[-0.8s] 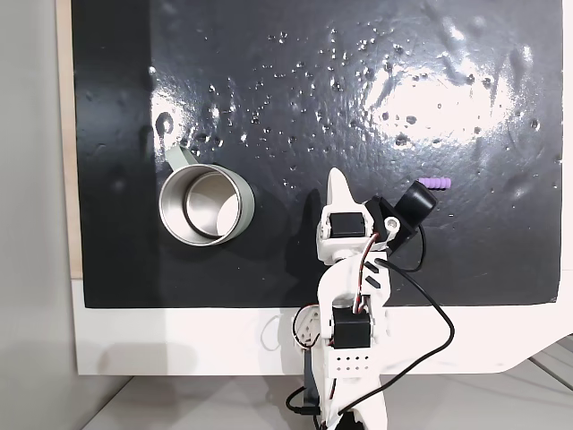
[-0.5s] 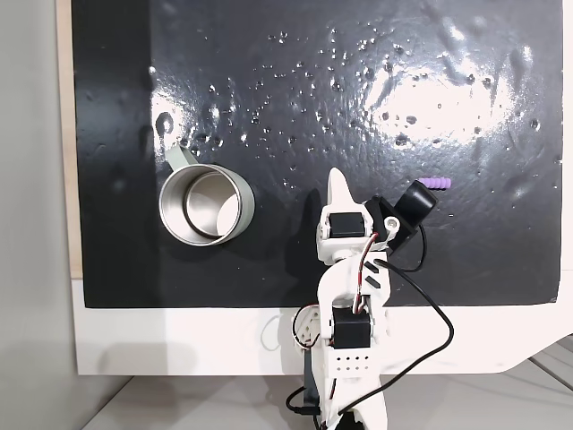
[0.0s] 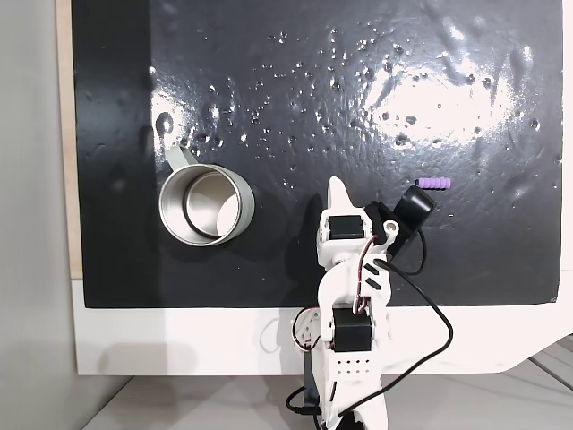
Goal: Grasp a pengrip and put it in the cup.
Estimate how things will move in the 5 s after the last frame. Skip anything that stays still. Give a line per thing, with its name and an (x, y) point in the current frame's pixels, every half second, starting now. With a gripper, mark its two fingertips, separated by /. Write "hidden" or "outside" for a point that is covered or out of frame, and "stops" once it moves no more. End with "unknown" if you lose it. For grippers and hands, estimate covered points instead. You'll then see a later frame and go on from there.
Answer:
purple pen grip: (434, 184) (434, 184) (434, 184) (434, 184) (434, 184) (434, 184) (434, 184) (434, 184) (435, 192) (450, 190) (444, 168)
gripper: (338, 173)/(338, 173) (358, 187)/(380, 187) (412, 206)/(461, 208) (443, 215)/(490, 216) (448, 205)/(492, 201) (436, 205)/(475, 201) (453, 190)/(490, 187) (440, 187)/(472, 185) (433, 188)/(434, 188) (450, 183)/(452, 183) (444, 159)/(446, 159)

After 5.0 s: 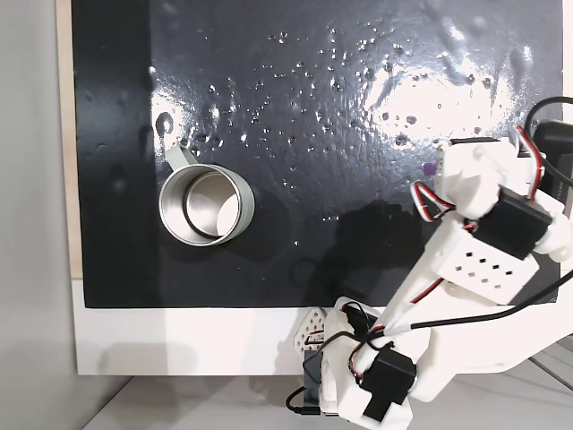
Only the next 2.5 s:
gripper: (444, 159)/(446, 159) (334, 139)/(335, 139) (221, 179)/(222, 178) (189, 206)/(191, 204) (190, 213)/(237, 150) (191, 213)/(238, 149)

